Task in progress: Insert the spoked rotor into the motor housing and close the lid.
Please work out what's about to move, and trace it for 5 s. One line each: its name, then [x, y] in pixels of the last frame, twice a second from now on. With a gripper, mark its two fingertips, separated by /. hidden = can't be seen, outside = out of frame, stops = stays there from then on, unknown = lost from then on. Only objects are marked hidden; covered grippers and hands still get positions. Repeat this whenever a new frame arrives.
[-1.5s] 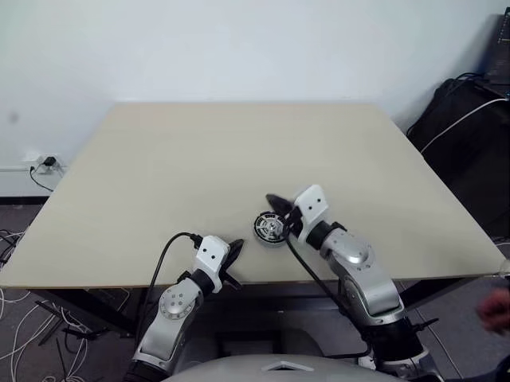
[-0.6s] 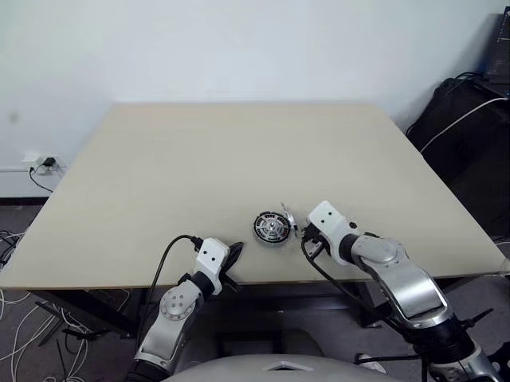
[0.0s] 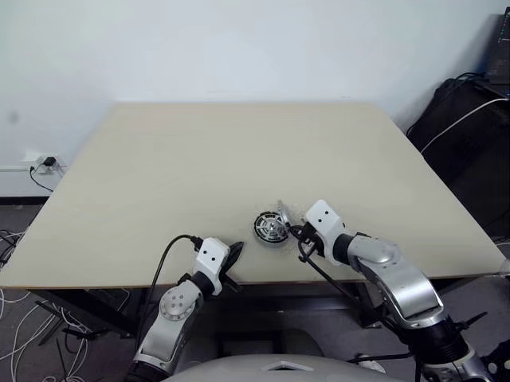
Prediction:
grey round lid: [284, 216] [278, 218] [272, 220] [271, 220] [272, 220] [272, 221] [271, 223] stops
left gripper: [241, 242]/[244, 244] [241, 240]/[243, 242] [241, 239]/[243, 241] [239, 242]/[241, 244] [240, 242]/[242, 244] [240, 241]/[242, 243] [239, 240]/[241, 242] [239, 241]/[241, 242] [239, 242]/[241, 243] [238, 243]/[240, 244] [235, 234]/[237, 235]
right gripper: [287, 228]/[312, 213] [275, 232]/[298, 215] [262, 237]/[283, 218] [255, 219]/[280, 210] [261, 228]/[276, 207] [261, 230]/[280, 208] [262, 230]/[280, 211] stops

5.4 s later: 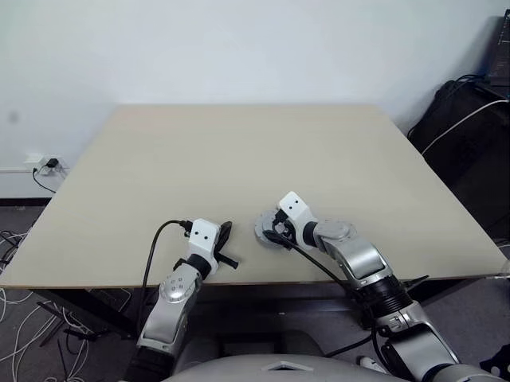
left gripper: [229, 221]/[232, 223] [238, 215]/[240, 217] [257, 217]/[259, 219] [262, 221]/[263, 223] [261, 221]/[262, 223] [261, 221]/[261, 224] [262, 222]/[263, 224] [264, 222]/[265, 225] [265, 223]/[266, 225] [265, 223]/[265, 225] [260, 222]/[261, 224]
right gripper: [263, 232]/[278, 213] [263, 232]/[278, 214] [263, 232]/[278, 214] [267, 232]/[284, 217] [278, 231]/[298, 224] [289, 231]/[312, 231] [284, 227]/[303, 229] [280, 221]/[293, 225] [273, 216]/[284, 224] [274, 220]/[281, 228] [269, 222]/[276, 235]

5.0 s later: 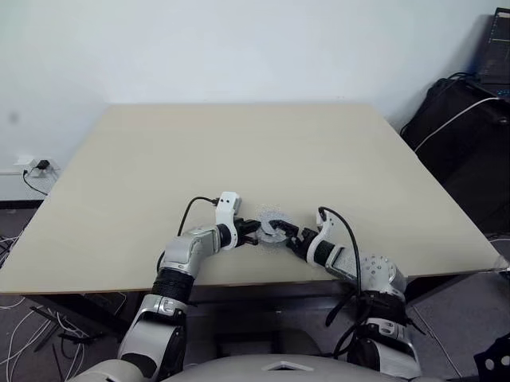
grey round lid: [273, 226] [275, 228] [276, 224] [274, 220] [266, 212] [259, 205] [251, 212] [244, 227] [243, 230] [242, 234] [235, 234]
round motor housing: [273, 230] [275, 231] [276, 228] [274, 224] [266, 217] [259, 209] [251, 216] [244, 231] [243, 234] [242, 237] [235, 238]
left gripper: [260, 222]/[261, 224] [260, 223]/[261, 225] [260, 224]/[260, 226] [251, 222]/[252, 225] [243, 222]/[243, 228] [234, 221]/[235, 230] [233, 220]/[235, 231] [235, 218]/[235, 231] [237, 220]/[237, 232] [239, 222]/[238, 234] [231, 223]/[231, 233]
right gripper: [269, 222]/[276, 235] [264, 227]/[271, 240] [272, 225]/[277, 236] [271, 221]/[275, 232] [265, 214]/[269, 226] [258, 206]/[262, 220] [250, 214]/[254, 228] [244, 228]/[248, 241] [242, 232]/[248, 244] [241, 236]/[247, 247] [253, 238]/[260, 246]

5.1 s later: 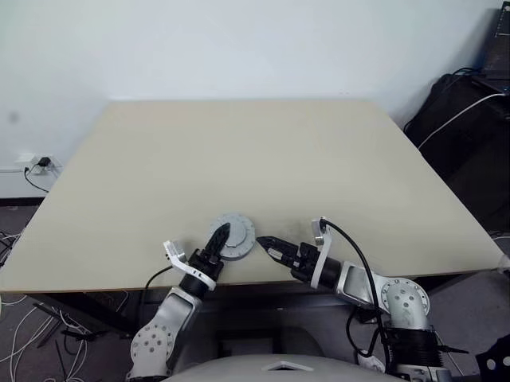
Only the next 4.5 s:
grey round lid: [233, 234] [201, 202] [202, 192] [202, 192] [197, 200] [197, 204] [204, 201] stops
round motor housing: [233, 238] [201, 206] [202, 196] [202, 196] [197, 204] [197, 207] [204, 205] stops
left gripper: [229, 223]/[229, 233] [197, 193]/[198, 203] [198, 182]/[198, 193] [199, 186]/[200, 195] [196, 204]/[197, 211] [188, 223]/[197, 226] [164, 222]/[198, 221] [163, 221]/[198, 220] [165, 224]/[199, 222] [167, 225]/[200, 223]
right gripper: [257, 239]/[263, 246] [254, 240]/[276, 231] [259, 235]/[283, 221] [260, 234]/[285, 220] [259, 235]/[284, 221] [268, 229]/[295, 219] [301, 218]/[334, 217] [314, 225]/[350, 226] [311, 223]/[346, 224] [312, 224]/[345, 227]

